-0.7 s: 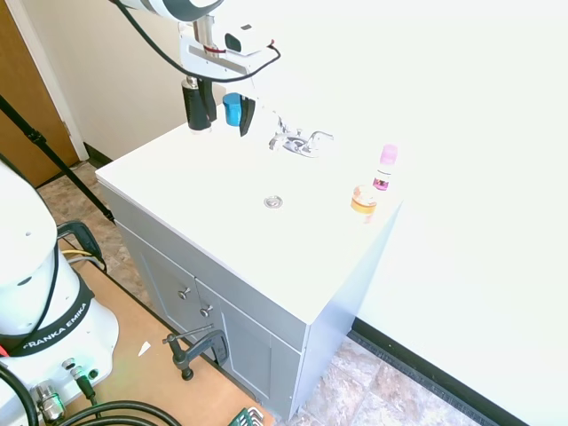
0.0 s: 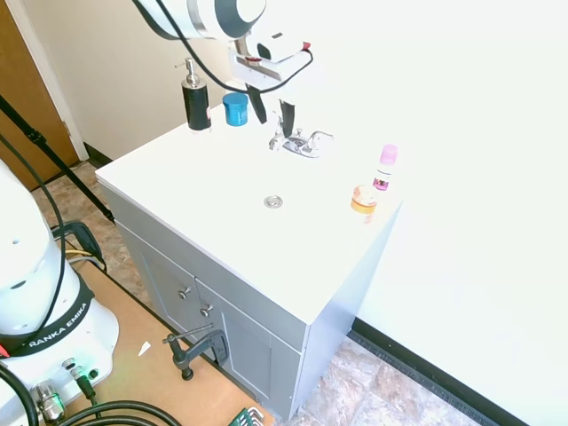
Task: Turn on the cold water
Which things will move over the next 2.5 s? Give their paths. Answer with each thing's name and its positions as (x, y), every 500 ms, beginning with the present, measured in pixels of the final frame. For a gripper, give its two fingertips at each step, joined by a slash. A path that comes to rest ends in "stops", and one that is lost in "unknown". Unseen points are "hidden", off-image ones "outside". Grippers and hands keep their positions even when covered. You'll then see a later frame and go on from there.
gripper: (292, 124)/(271, 112) (329, 124)/(310, 114) (355, 124)/(335, 115) (361, 134)/(341, 126) (353, 141)/(333, 131) (333, 142)/(314, 130)

